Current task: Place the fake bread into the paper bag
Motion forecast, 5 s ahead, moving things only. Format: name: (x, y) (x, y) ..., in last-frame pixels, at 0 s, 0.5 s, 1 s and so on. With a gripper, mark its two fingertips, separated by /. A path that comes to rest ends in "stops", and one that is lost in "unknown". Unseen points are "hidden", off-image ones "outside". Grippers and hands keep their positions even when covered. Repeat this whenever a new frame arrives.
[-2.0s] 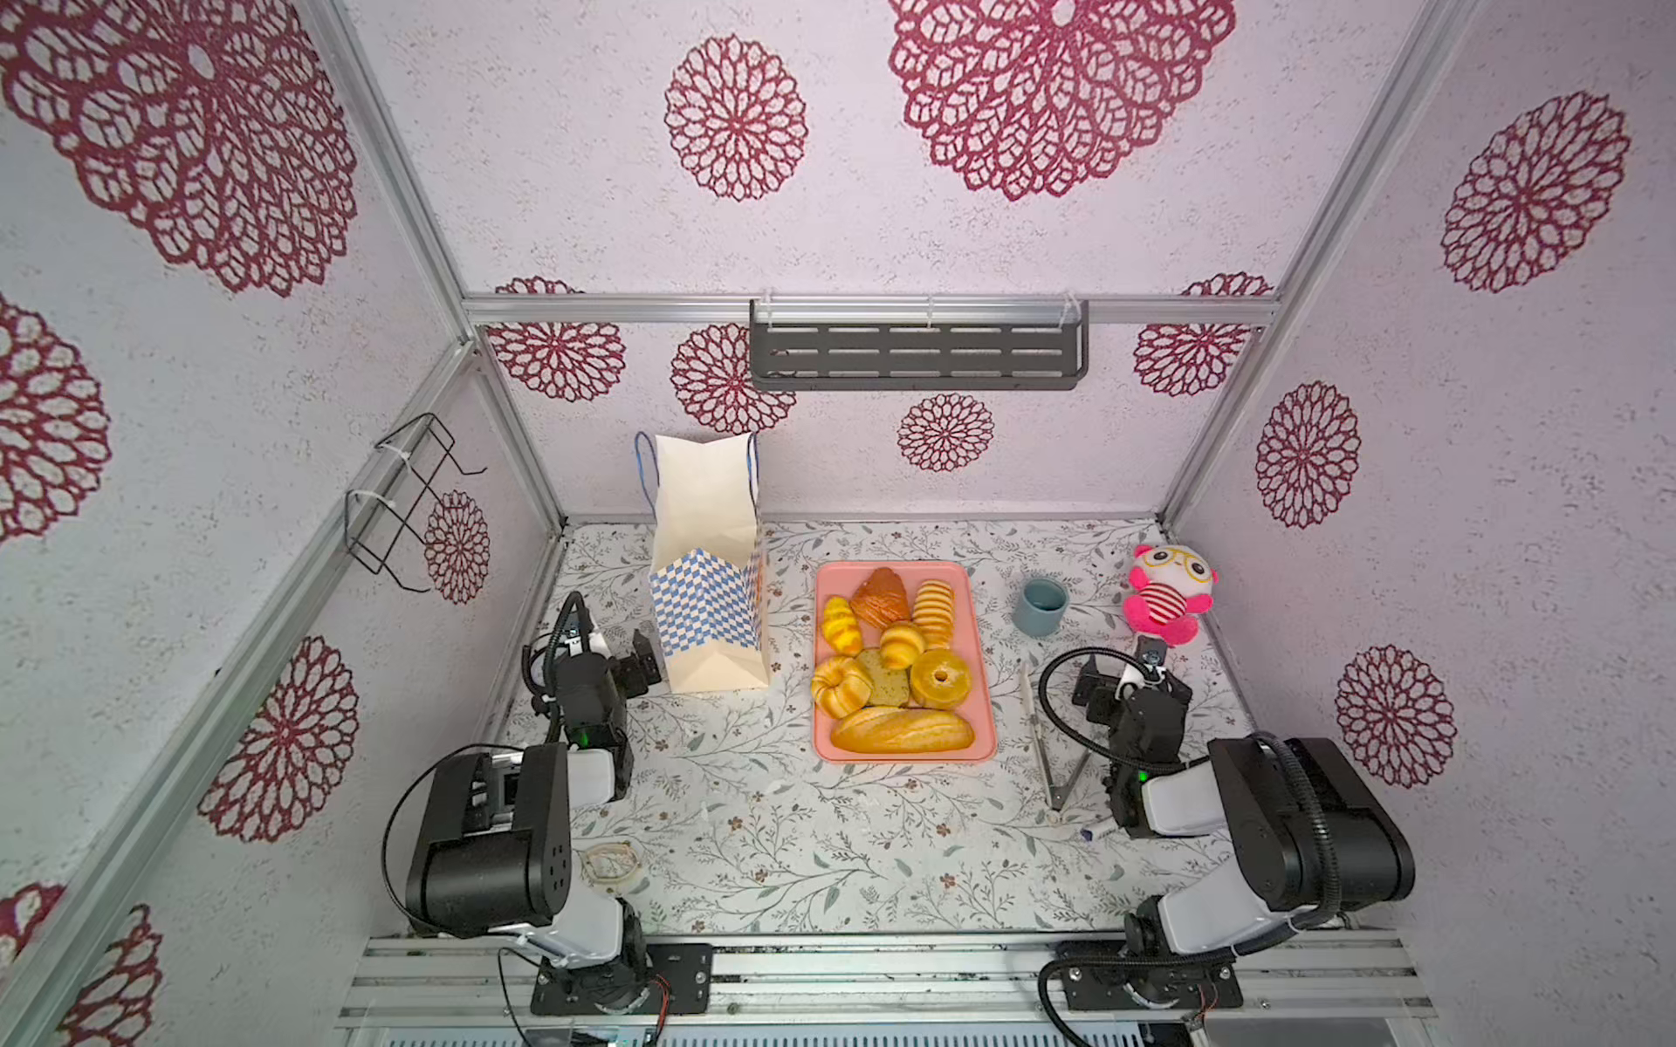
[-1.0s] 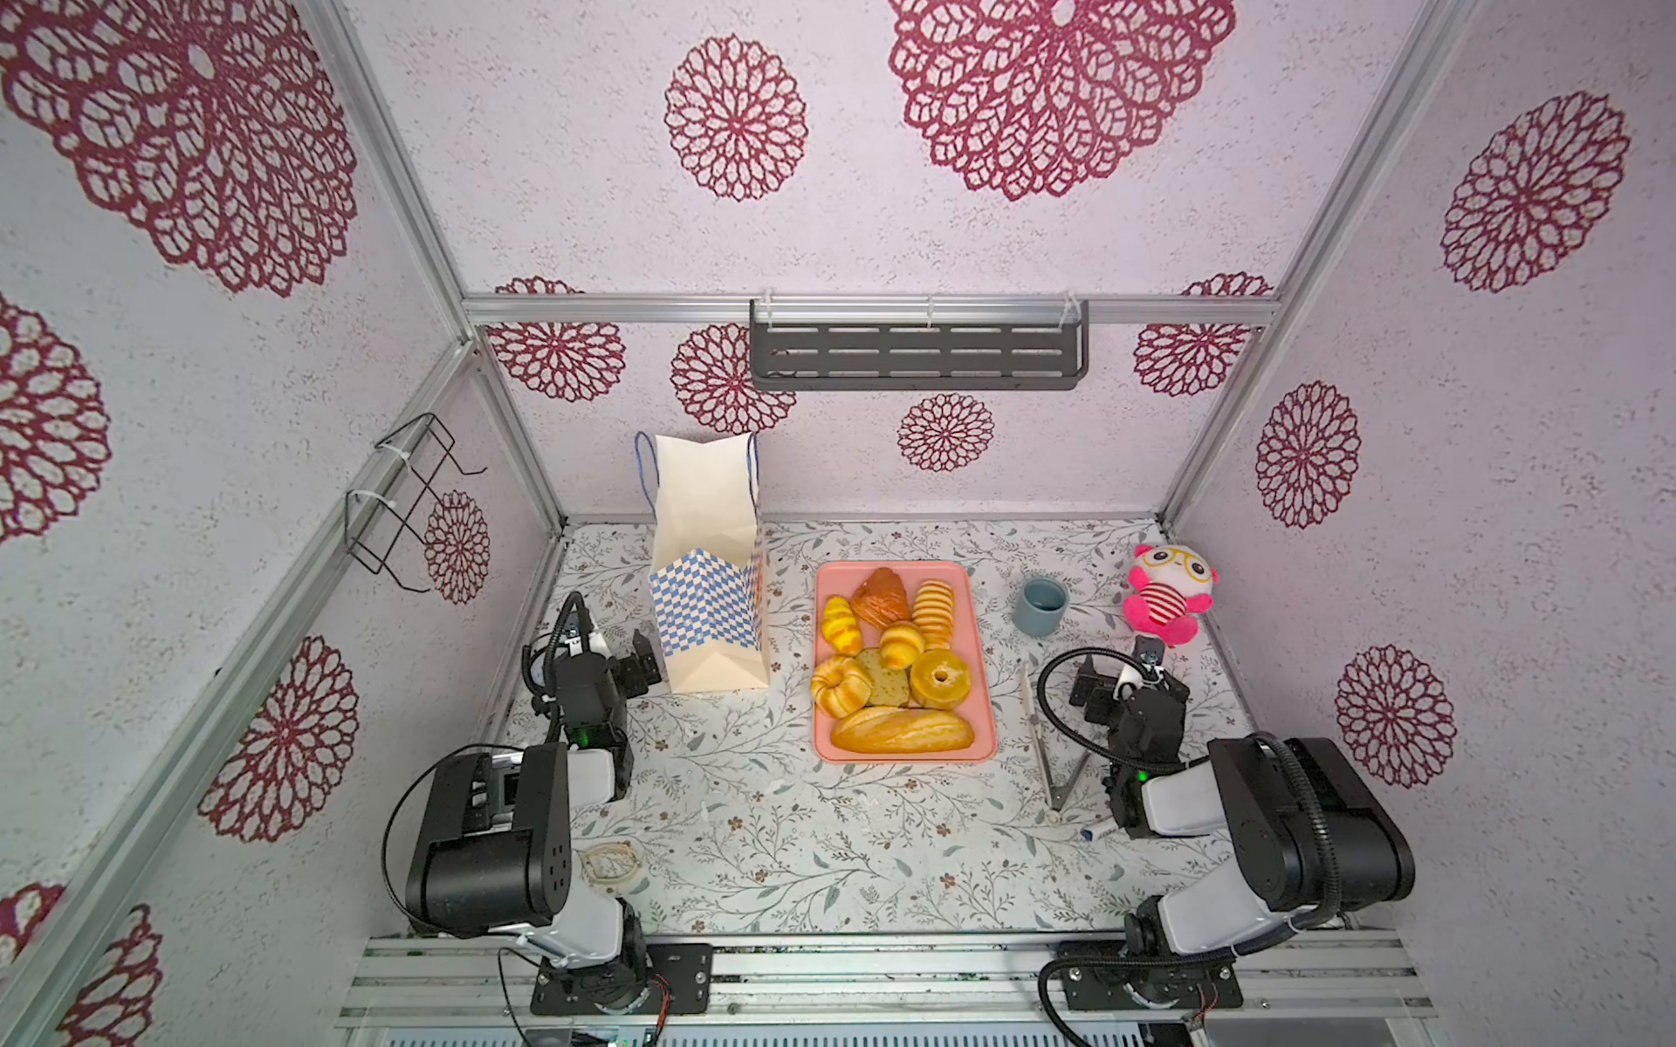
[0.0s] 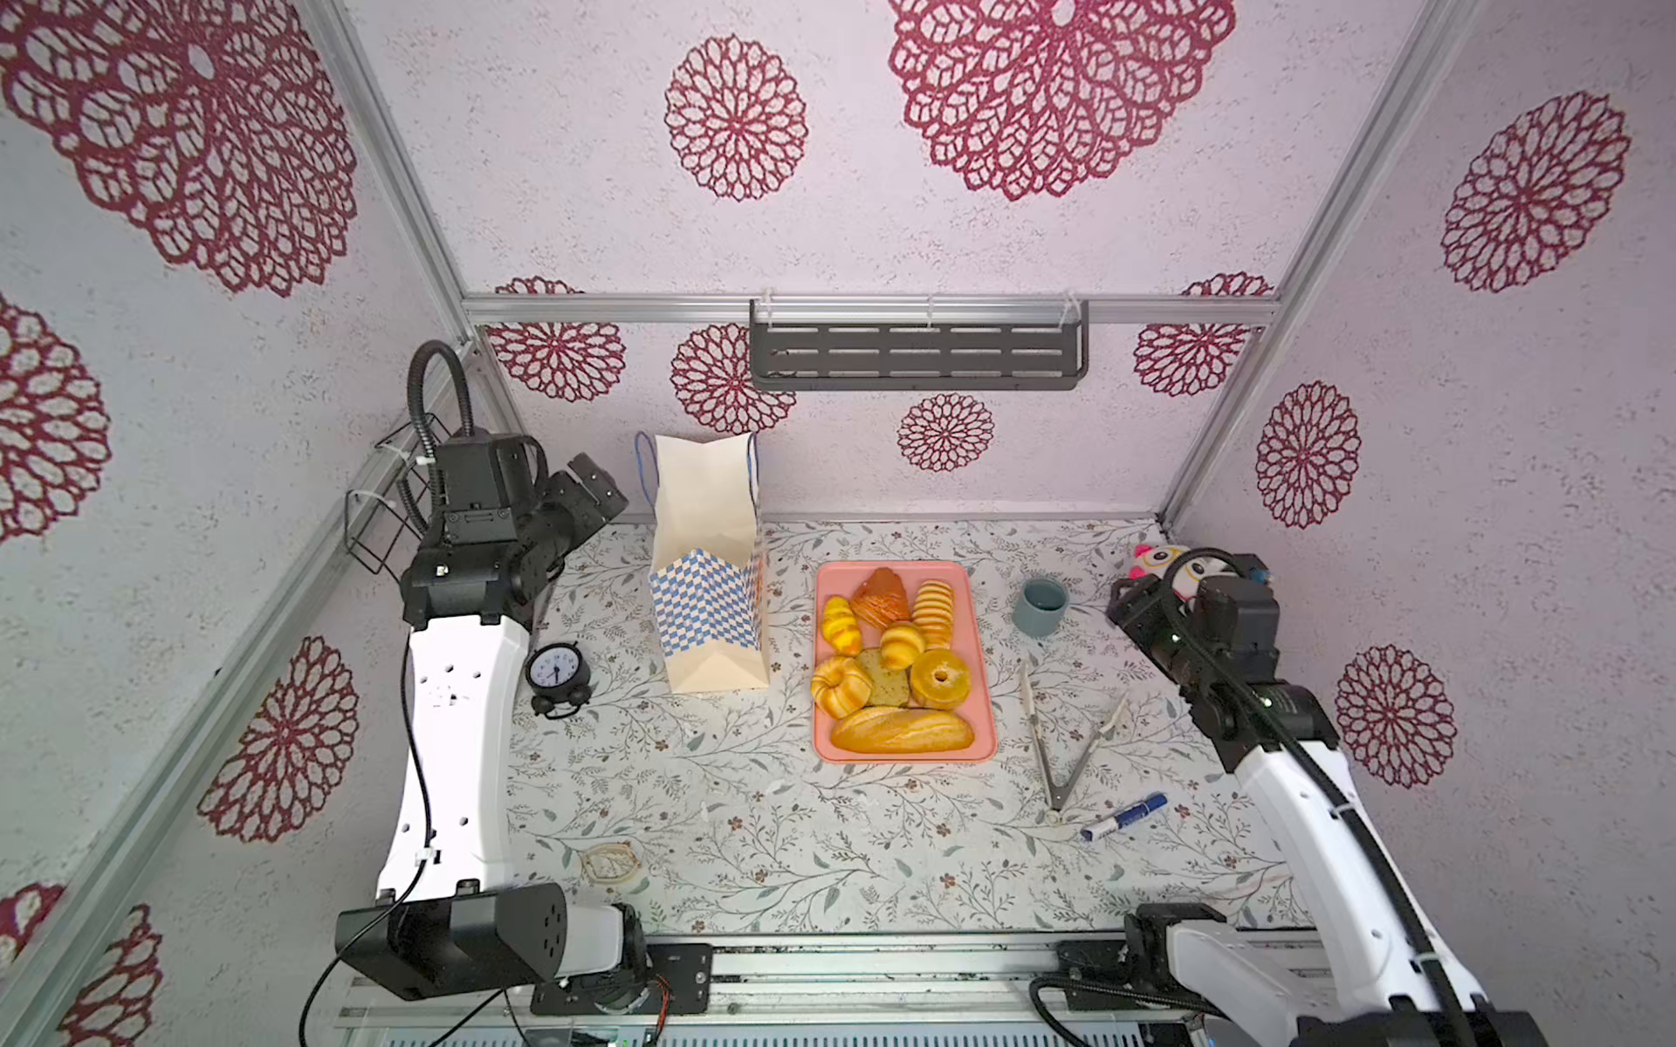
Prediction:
paper bag with blue checks: (707, 571) (707, 571) (707, 571) (720, 573) (725, 644) (733, 683) (737, 696) stops
robot's left gripper: (547, 530)/(607, 479) (608, 570)/(678, 536) (624, 555)/(678, 532) (657, 563)/(660, 562) (671, 634)/(673, 633) (674, 707)/(686, 701) (627, 701)/(686, 672) (494, 684)/(578, 627) (534, 606)/(604, 547) (694, 528)/(773, 494) (698, 519)/(778, 486)
robot's right gripper: (1115, 584)/(1150, 621) (1009, 568)/(1058, 596) (991, 591)/(1039, 616) (986, 587)/(1033, 612) (979, 591)/(1027, 614) (979, 593)/(1028, 616) (997, 638)/(1061, 663) (1048, 748)/(1115, 779) (1044, 768)/(1106, 799) (1035, 762)/(1093, 790) (1040, 750)/(1093, 776)

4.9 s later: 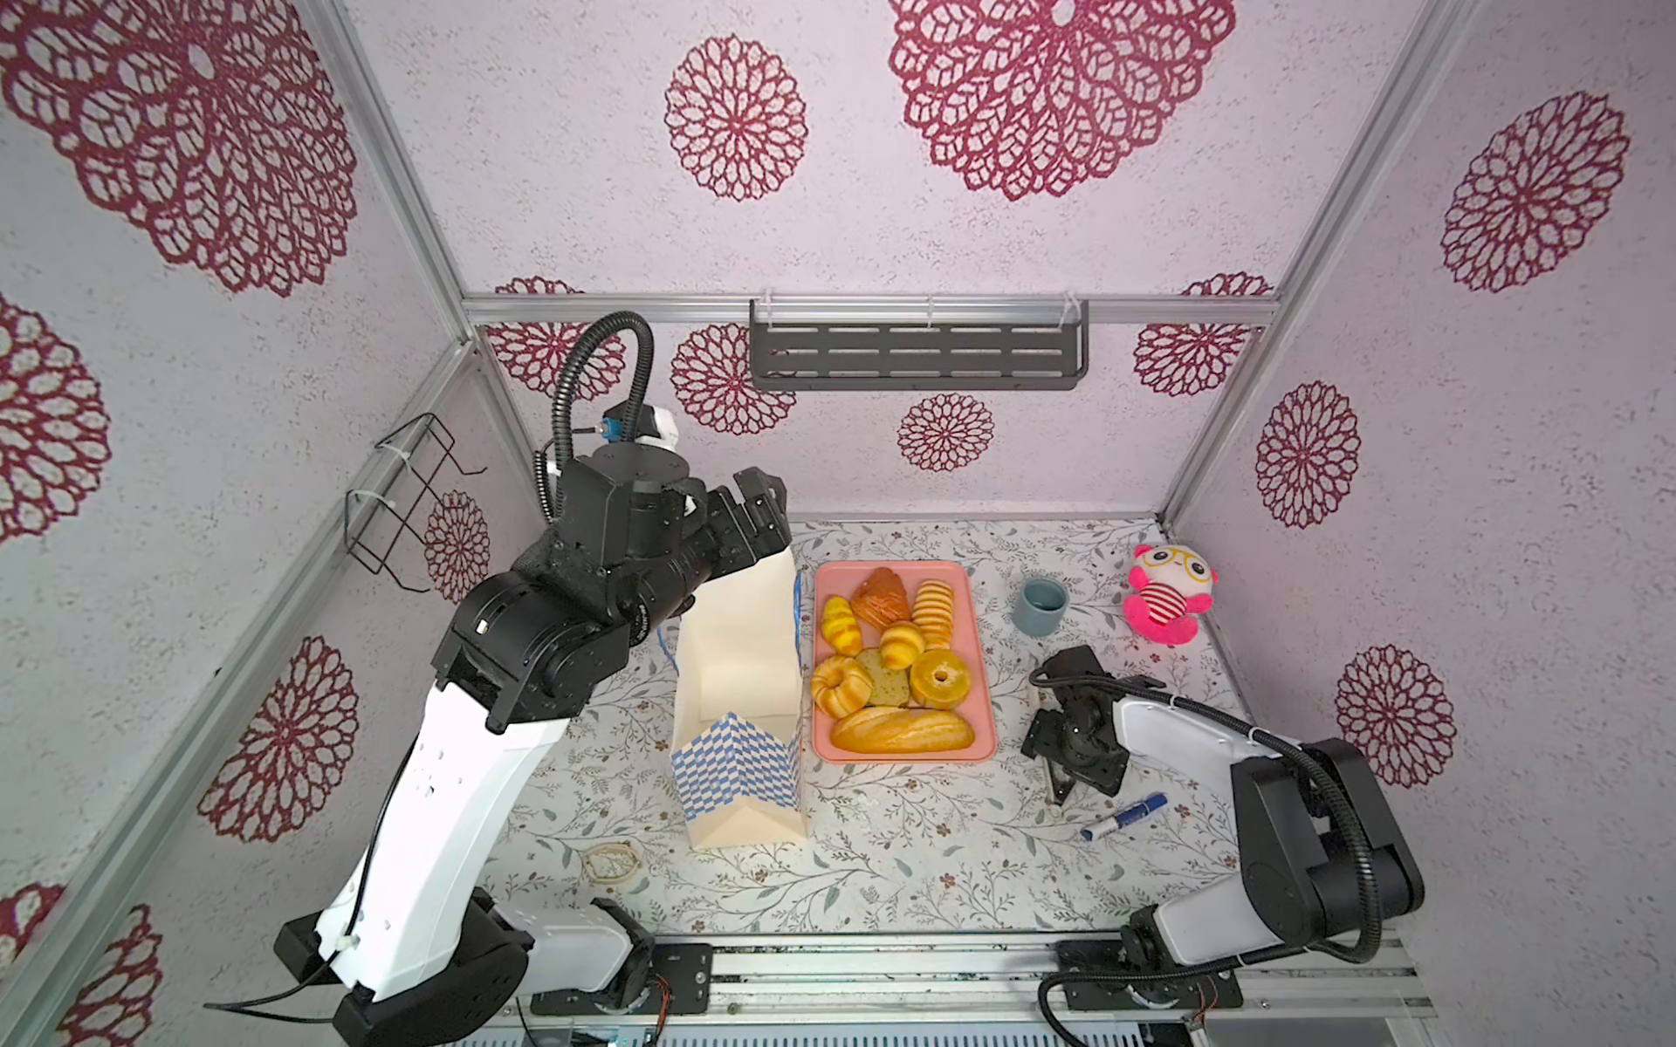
tongs with cream tips: (1066, 743) (1069, 731) (1075, 708) (1057, 671) (1016, 628) (986, 623) (990, 664) (988, 657) (967, 645) (940, 639) (938, 647)
robot's left gripper: (701, 519)/(781, 487) (700, 520)/(780, 489) (681, 515)/(760, 481) (623, 503)/(706, 468) (735, 521)/(810, 498) (718, 503)/(793, 477) (616, 535)/(696, 500) (579, 558)/(662, 520) (531, 658)/(609, 609) (533, 687)/(609, 637) (536, 692)/(611, 641)
robot's right gripper: (1038, 753)/(1093, 780) (1047, 736)/(1087, 755) (1069, 744)/(1083, 750) (1048, 684)/(1063, 687) (995, 632)/(1007, 636) (971, 656)/(984, 658) (983, 680)/(1006, 681) (989, 673)/(1007, 672) (960, 663)/(989, 660) (935, 650)/(967, 646) (930, 666)/(958, 662)

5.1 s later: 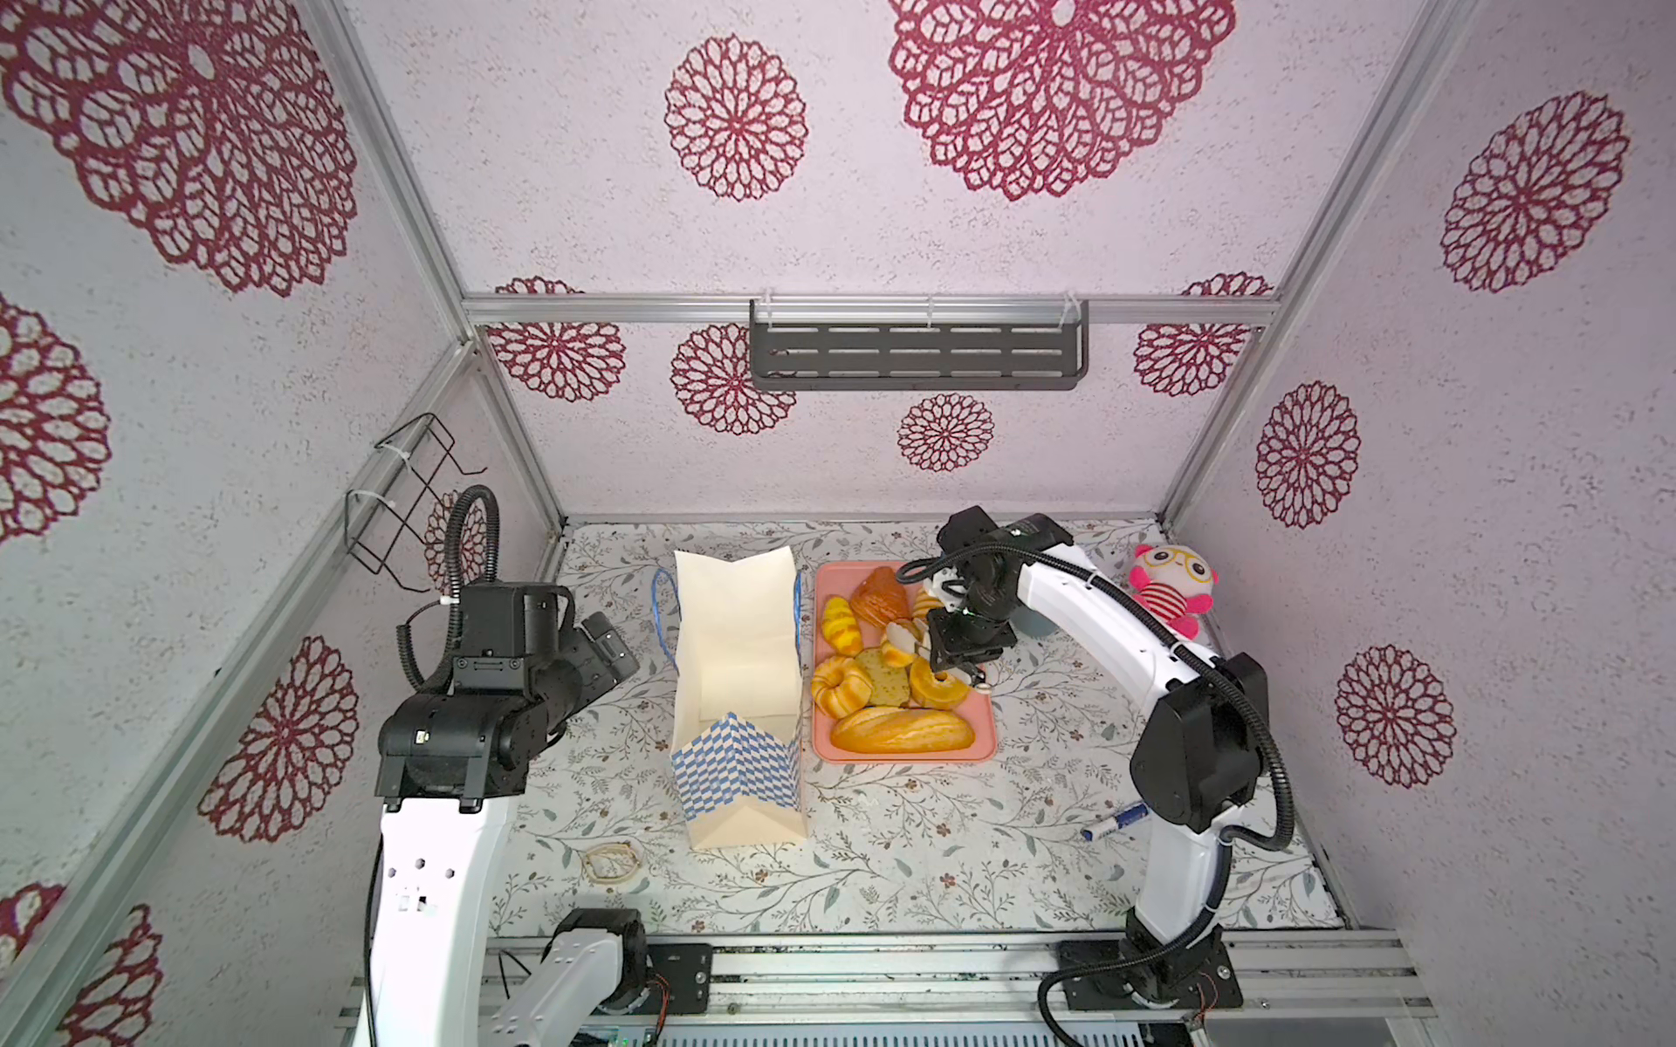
tongs with cream tips: (940, 649) (943, 620) (948, 503) (791, 589) (801, 641) (796, 636) (969, 508) (938, 696) (898, 696) stops
small yellow striped roll: (898, 644) (906, 612) (880, 440) (702, 544) (741, 607) hidden hidden hidden hidden hidden hidden
robot's left gripper: (540, 693)/(614, 642) (555, 697)/(625, 646) (568, 733)/(628, 675) (581, 677)/(632, 620) (583, 646)/(634, 591) (585, 647)/(638, 593) (579, 633)/(636, 580) (598, 637)/(662, 589) (586, 664)/(649, 612) (576, 677)/(640, 623) (577, 679)/(641, 625)
robot's right gripper: (934, 668)/(955, 665) (940, 638)/(959, 634) (945, 530)/(963, 526) (798, 616)/(814, 608) (802, 659)/(828, 648) (791, 655)/(816, 644) (951, 539)/(981, 535) (931, 706)/(959, 707) (894, 705)/(927, 708) (886, 715)/(916, 718) (885, 718)/(900, 719)

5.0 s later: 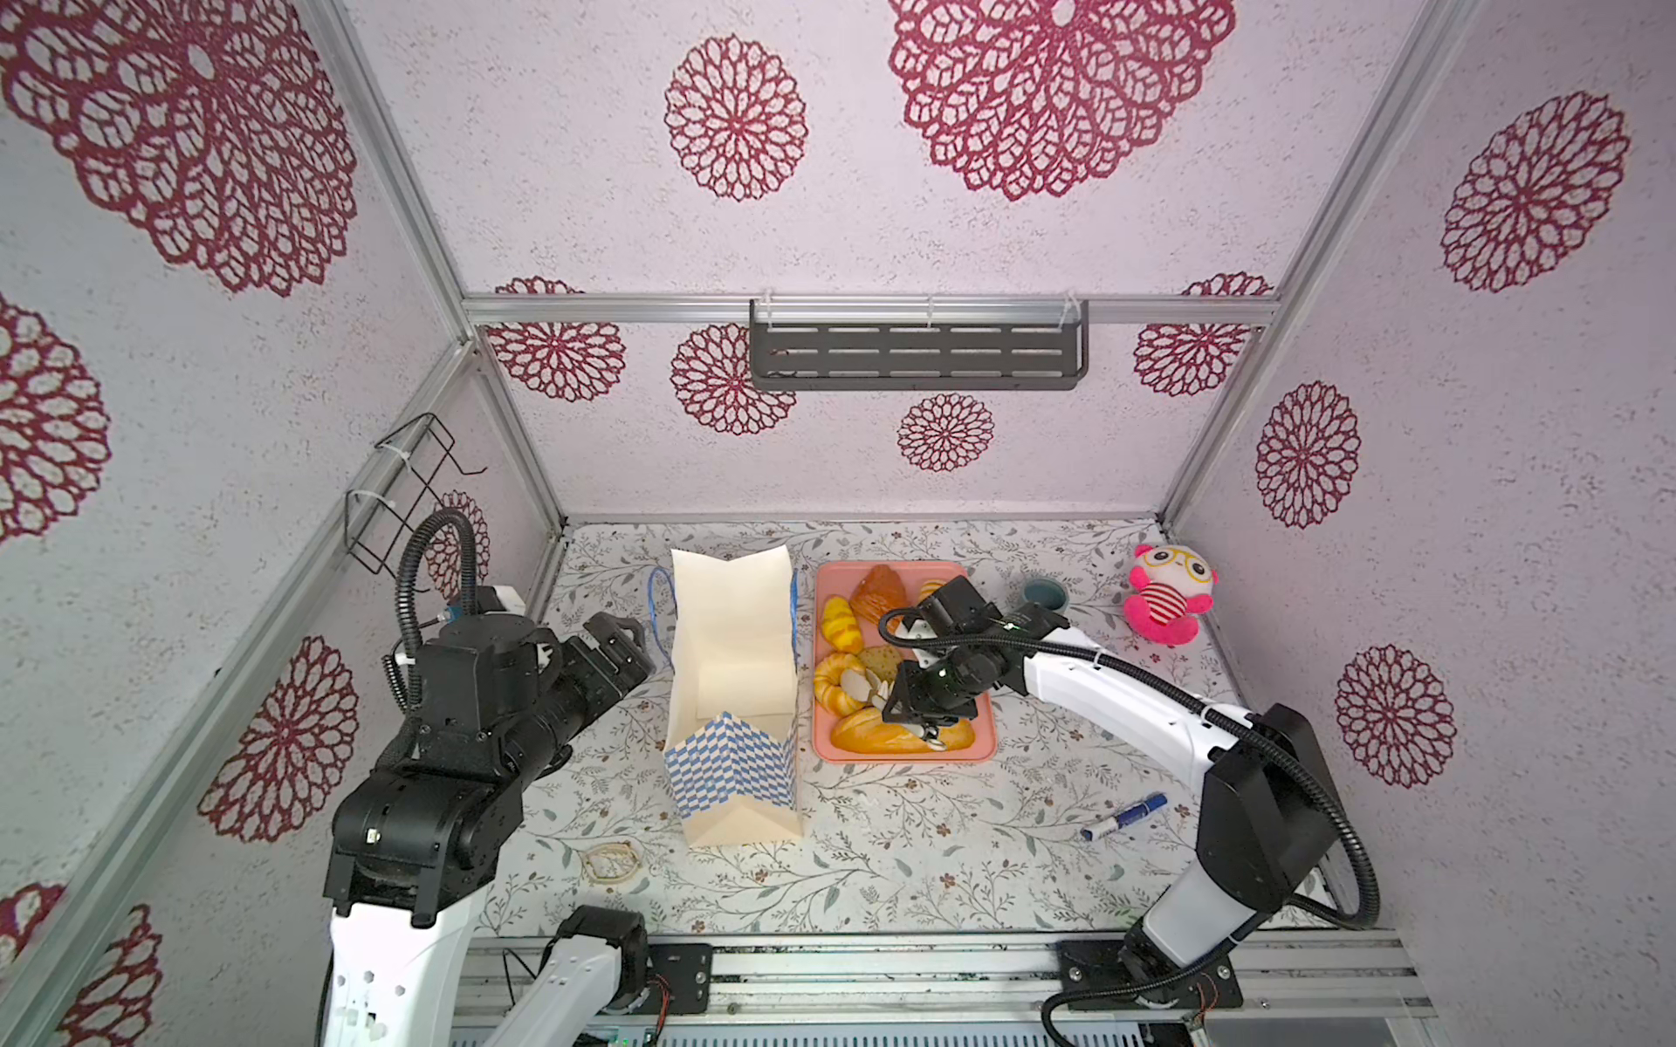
tongs with cream tips: (893, 704) (930, 599) (849, 620) (830, 623) (850, 584) (1011, 558) (1024, 717) (995, 701) (994, 698) (993, 695) (997, 651)
twisted ring bread: (843, 683) (870, 542) (763, 570) (728, 599) hidden (765, 709) stops
smooth yellow bagel: hidden (940, 678) (940, 678) (940, 678) (940, 678) (940, 678) (940, 678) (940, 678) (943, 671) (947, 664) (943, 611)
robot's left gripper: (577, 679)/(641, 625) (582, 673)/(647, 620) (579, 664)/(644, 611) (571, 666)/(636, 611) (567, 669)/(632, 613) (569, 624)/(637, 570) (618, 610)/(695, 569) (606, 623)/(683, 582) stops
robot's right gripper: (885, 718)/(900, 719) (921, 615)/(937, 616) (823, 603)/(837, 596) (823, 667)/(847, 655) (834, 633)/(859, 620) (998, 576)/(1027, 577) (1007, 734)/(1034, 744) (988, 713)/(1015, 725) (979, 717)/(1002, 728) (982, 715)/(996, 722) (992, 680)/(1005, 686)

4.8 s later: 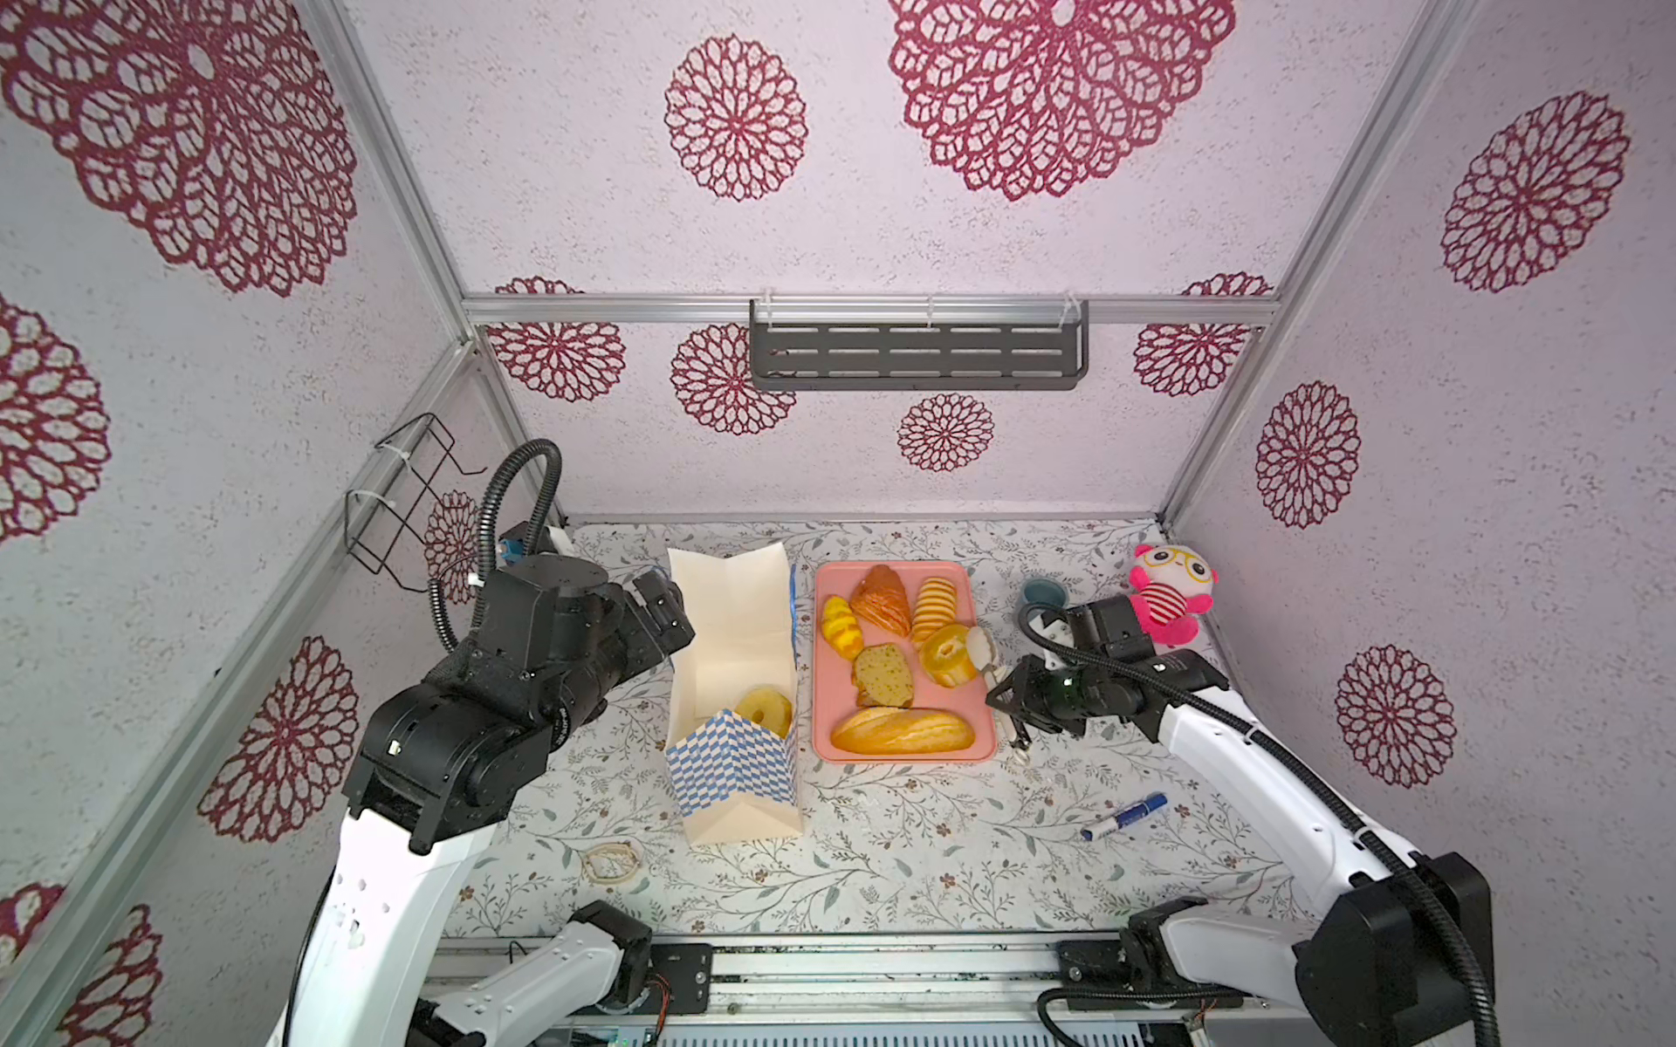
tongs with cream tips: (998, 686) (996, 599) (940, 548) (842, 572) (818, 605) (813, 595) (818, 581) (862, 577) (914, 611) (949, 640) (960, 661)
smooth yellow bagel: (951, 654) (931, 546) (853, 484) (743, 518) (724, 584) (714, 639) (707, 684) (716, 675) stops
robot's left gripper: (600, 634)/(678, 591) (599, 634)/(676, 591) (592, 635)/(670, 592) (581, 648)/(658, 601) (579, 648)/(655, 601) (583, 646)/(661, 602) (617, 639)/(684, 594) (653, 608)/(657, 606) (628, 656)/(693, 618) (665, 680)/(687, 671) (679, 670)/(682, 669)
robot's right gripper: (989, 700)/(1002, 706) (994, 624)/(1006, 630) (942, 537)/(950, 541) (833, 605)/(842, 606) (818, 630)/(830, 632) (814, 625)/(827, 627) (814, 611)/(825, 612) (885, 582)/(895, 588) (936, 621)/(947, 629) (941, 662)/(953, 670) (951, 681)/(971, 691)

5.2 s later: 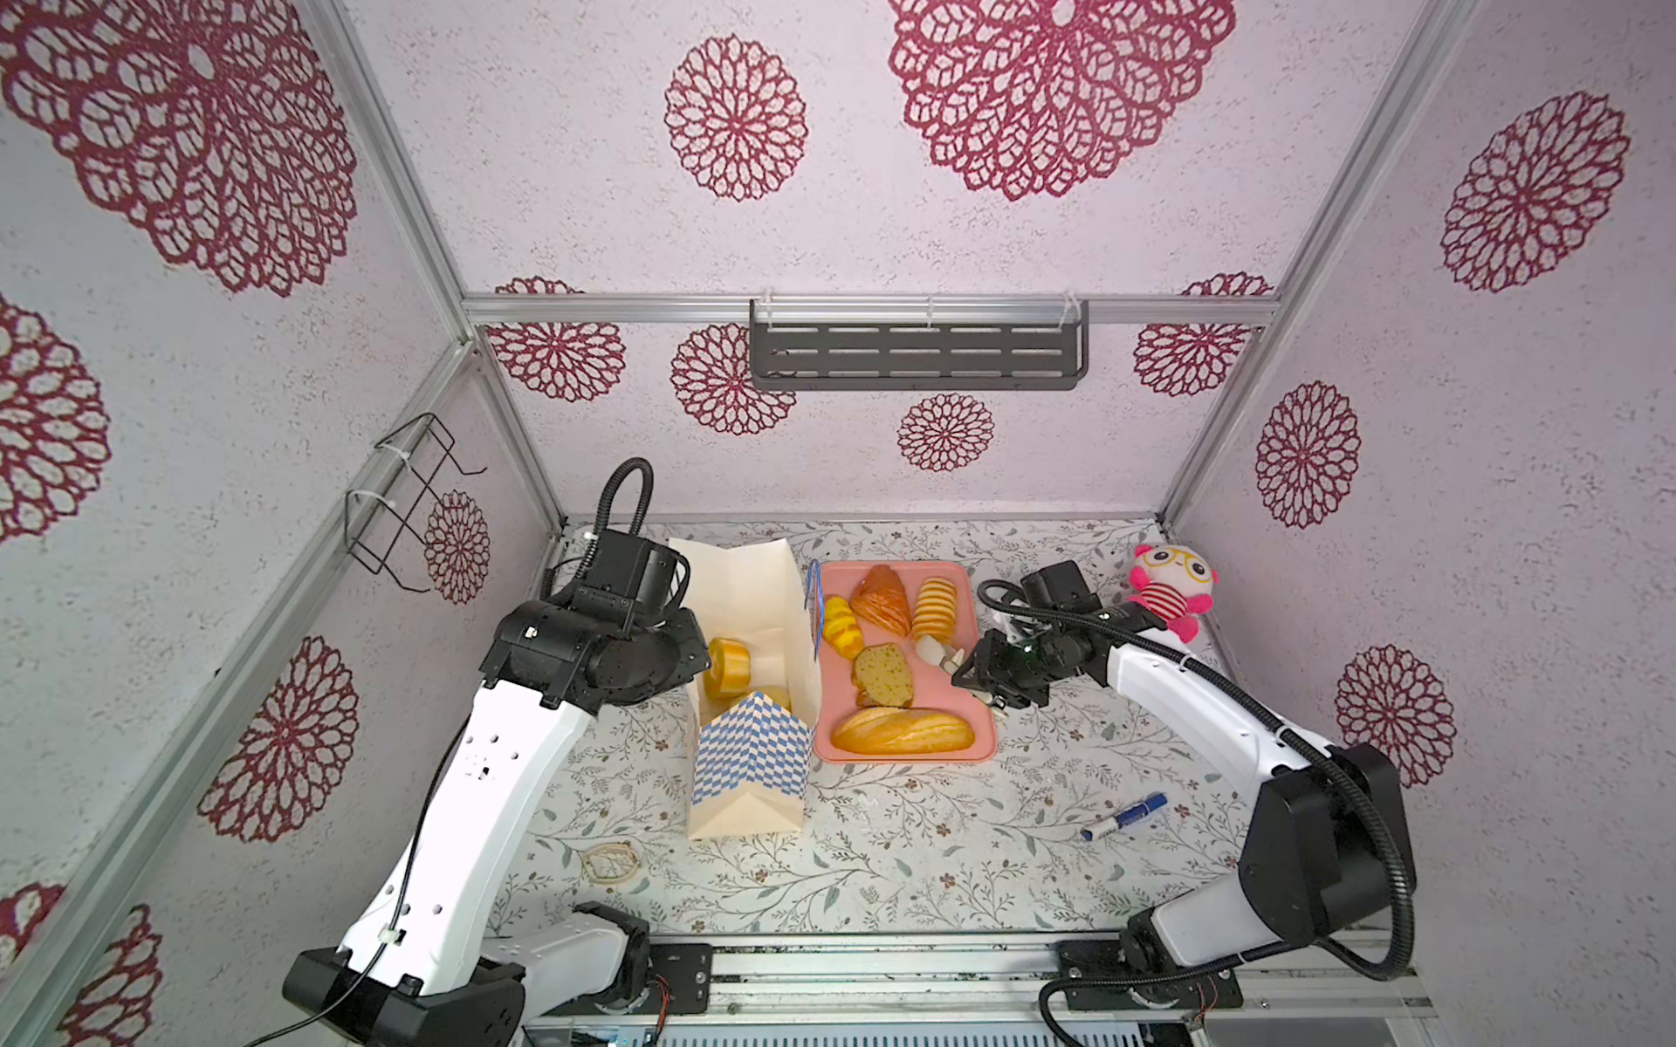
tongs with cream tips: (964, 670) (979, 639) (966, 647) (963, 639) (943, 619) (892, 583) (852, 609) (835, 641) (834, 643) (855, 627) (952, 556)
twisted ring bread: (765, 709) (767, 707) (767, 704) (764, 700) (759, 698) (752, 695) (743, 692) (737, 691) stops
long ridged bread: (935, 612) (935, 612) (935, 610) (935, 602) (901, 568) (815, 497) (762, 525) (746, 575) hidden hidden hidden
robot's right gripper: (954, 680)/(974, 690) (966, 649)/(989, 661) (958, 658)/(985, 669) (954, 647)/(970, 654) (964, 624)/(978, 630) (933, 569)/(944, 571) (855, 644)/(866, 641) (841, 666)/(859, 662) (840, 666)/(859, 662) (843, 660)/(861, 656) (935, 533)/(951, 537)

